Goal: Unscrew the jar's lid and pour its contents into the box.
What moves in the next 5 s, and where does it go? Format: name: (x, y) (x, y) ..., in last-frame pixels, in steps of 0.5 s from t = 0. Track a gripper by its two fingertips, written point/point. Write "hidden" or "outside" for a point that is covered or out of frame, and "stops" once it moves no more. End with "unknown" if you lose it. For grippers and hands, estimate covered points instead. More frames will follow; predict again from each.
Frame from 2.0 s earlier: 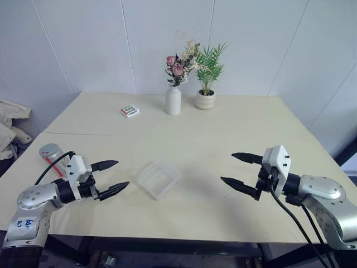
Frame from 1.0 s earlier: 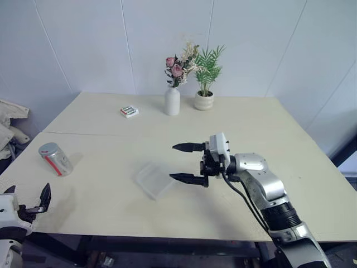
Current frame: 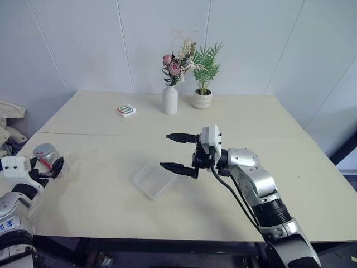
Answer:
silver can-shaped jar: (52, 161) (51, 162) (65, 162) (136, 162) (152, 165) (155, 167) (156, 169) (161, 176) (162, 179) (161, 176) (160, 174)
round gray lid with red mark: (44, 150) (43, 150) (57, 151) (132, 150) (150, 152) (153, 155) (154, 156) (161, 162) (162, 165) (161, 162) (160, 160)
left gripper: (37, 157)/(62, 157) (38, 155)/(65, 155) (54, 156)/(73, 158) (136, 152)/(144, 162) (151, 157)/(160, 167) (154, 158)/(162, 169) (155, 159)/(163, 170) (162, 163)/(168, 180) (164, 166)/(170, 183) (162, 163)/(169, 179) (162, 162)/(168, 178)
right gripper: (166, 136)/(160, 164) (167, 137)/(161, 164) (166, 135)/(159, 163) (158, 137)/(149, 164) (155, 140)/(141, 162) (155, 142)/(142, 162) (153, 147)/(144, 161) (154, 153)/(156, 171) (154, 156)/(158, 175) (149, 145)/(151, 173) (149, 145)/(147, 170)

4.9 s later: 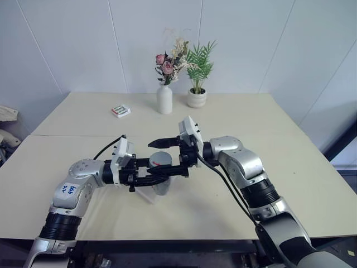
right gripper: (148, 145)/(146, 170) (152, 145)/(149, 167) (178, 132)/(173, 149) (161, 137)/(157, 158) (151, 142)/(146, 164) (151, 145)/(145, 166) (166, 143)/(161, 164) (191, 138)/(184, 153) (168, 137)/(163, 155) (162, 140)/(156, 160) (156, 144)/(149, 165)

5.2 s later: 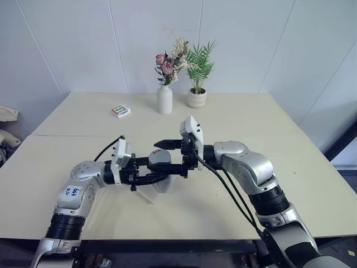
right gripper: (153, 145)/(147, 167) (163, 145)/(158, 166) (171, 145)/(167, 165) (180, 146)/(176, 164) (165, 147)/(163, 167) (153, 148)/(150, 170) (151, 151)/(148, 170) (150, 151)/(147, 168) (149, 150)/(146, 165) (149, 148)/(146, 166) (150, 148)/(147, 173)

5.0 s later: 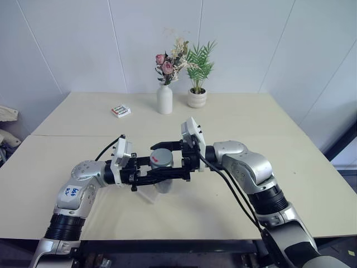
silver can-shaped jar: (163, 173) (162, 173) (162, 173) (161, 176) (161, 176) (161, 176) (161, 176) (160, 176) (158, 175) (147, 163) (142, 158)
round gray lid with red mark: (161, 157) (161, 157) (161, 157) (160, 162) (160, 162) (160, 162) (160, 162) (161, 155) (175, 136) (220, 159) (239, 171)
left gripper: (163, 160)/(170, 175) (163, 160)/(170, 175) (163, 160)/(170, 176) (162, 165)/(168, 180) (162, 165)/(168, 180) (162, 165)/(168, 180) (162, 164)/(168, 180) (162, 164)/(168, 180) (160, 163)/(166, 179) (148, 152)/(156, 166) (142, 147)/(151, 160)
right gripper: (150, 148)/(147, 173) (151, 145)/(147, 169) (150, 149)/(147, 166) (150, 130)/(146, 143) (151, 143)/(147, 160) (150, 149)/(145, 173) (150, 150)/(146, 172) (150, 147)/(147, 162) (165, 130)/(160, 139) (215, 154)/(207, 161) (239, 161)/(228, 167)

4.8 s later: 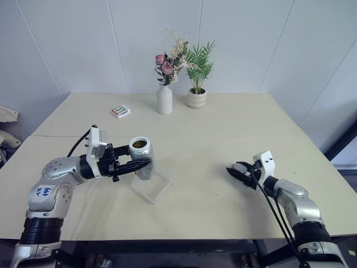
silver can-shaped jar: (142, 159) (141, 156) (122, 154) (118, 153) (127, 152) (151, 127) (161, 131) (156, 137) (131, 125) (87, 137) (79, 151)
left gripper: (142, 147)/(151, 161) (141, 146)/(151, 159) (122, 144)/(131, 156) (120, 143)/(128, 154) (130, 143)/(137, 155) (156, 124)/(163, 126) (164, 130)/(171, 135) (158, 133)/(166, 139) (130, 116)/(140, 126) (78, 132)/(95, 132) (68, 145)/(86, 144)
right gripper: (236, 162)/(226, 168) (243, 158)/(229, 166) (211, 149)/(206, 171) (216, 141)/(213, 170) (218, 145)/(215, 173) (216, 143)/(211, 169) (211, 134)/(203, 158) (210, 129)/(201, 153) (205, 130)/(198, 154) (189, 135)/(183, 161) (186, 138)/(180, 164)

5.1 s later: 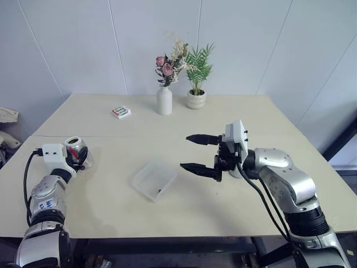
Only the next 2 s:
left gripper: (68, 147)/(86, 146) (65, 147)/(93, 149) (58, 145)/(83, 150) (50, 146)/(78, 156) (101, 169)/(110, 195)
right gripper: (186, 138)/(180, 165) (187, 137)/(181, 164) (187, 138)/(180, 164) (199, 145)/(193, 171) (214, 156)/(212, 184)

